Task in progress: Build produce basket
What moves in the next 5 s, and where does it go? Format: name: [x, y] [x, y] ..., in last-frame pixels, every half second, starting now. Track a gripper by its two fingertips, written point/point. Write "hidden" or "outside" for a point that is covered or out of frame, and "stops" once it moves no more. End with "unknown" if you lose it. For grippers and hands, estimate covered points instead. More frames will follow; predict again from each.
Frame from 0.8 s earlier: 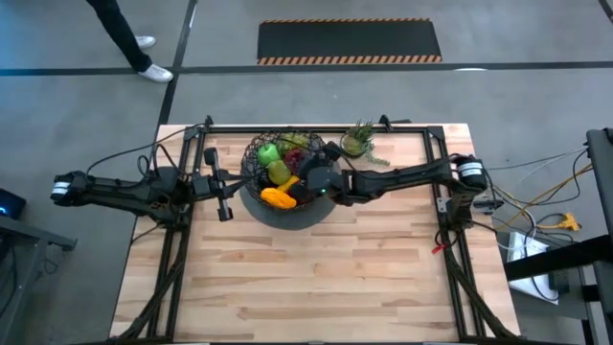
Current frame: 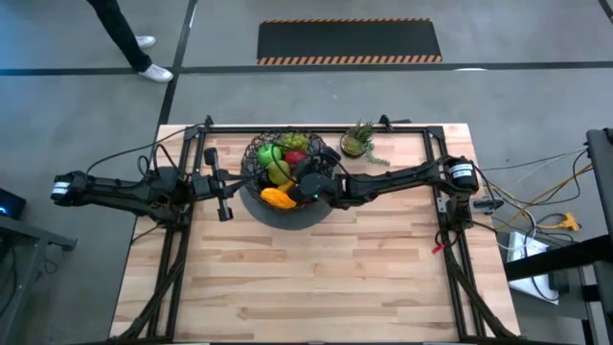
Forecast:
robot's left gripper: [251, 177]/[251, 177] [251, 177]/[251, 177] [248, 179]/[248, 179] [241, 204]/[241, 204] [238, 201]/[238, 201] [243, 203]/[243, 203] [246, 206]/[246, 206] stops
robot's right gripper: [300, 163]/[303, 160] [297, 168]/[304, 159] [308, 179]/[311, 171] [347, 177]/[349, 173] [371, 173]/[373, 169] [385, 171]/[386, 168] [405, 146]/[406, 145] [397, 160]/[398, 159] [387, 186]/[387, 184] [388, 180]/[389, 179] [387, 181]/[387, 179]

